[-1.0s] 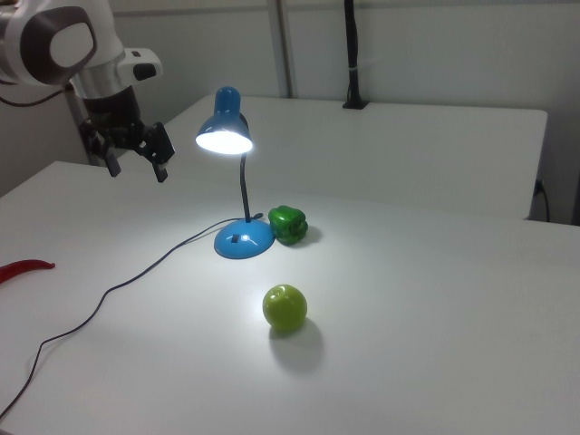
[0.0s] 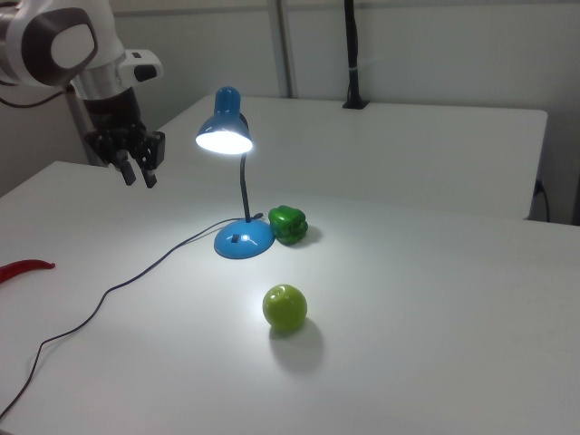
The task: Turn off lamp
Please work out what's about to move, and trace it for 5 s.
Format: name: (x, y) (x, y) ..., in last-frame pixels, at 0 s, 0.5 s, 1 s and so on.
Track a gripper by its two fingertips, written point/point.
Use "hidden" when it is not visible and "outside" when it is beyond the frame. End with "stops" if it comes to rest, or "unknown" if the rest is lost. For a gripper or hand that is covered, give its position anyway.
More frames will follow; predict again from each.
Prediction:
gripper: (153, 186)/(132, 184) (142, 186)/(141, 186) (144, 186)/(144, 186) (150, 197)/(150, 197) (164, 213)/(164, 213) (187, 220)/(186, 220) (206, 220)/(206, 220) (220, 226)/(220, 226) (231, 236)/(230, 236) (235, 241)/(234, 241) (236, 242)/(236, 242)

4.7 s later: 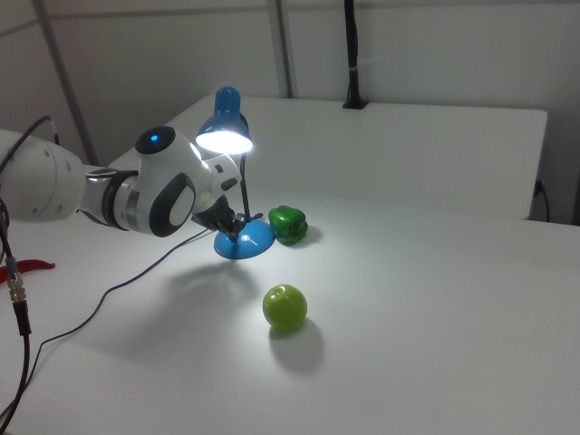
gripper: (236, 240)/(235, 240) (236, 242)/(236, 242) (237, 243)/(237, 243) (238, 243)/(237, 243) (238, 245)/(237, 245) (234, 258)/(234, 258) (217, 254)/(204, 253) (195, 228)/(156, 223) (149, 191)/(110, 184) (135, 172)/(97, 162) (159, 166)/(114, 161)

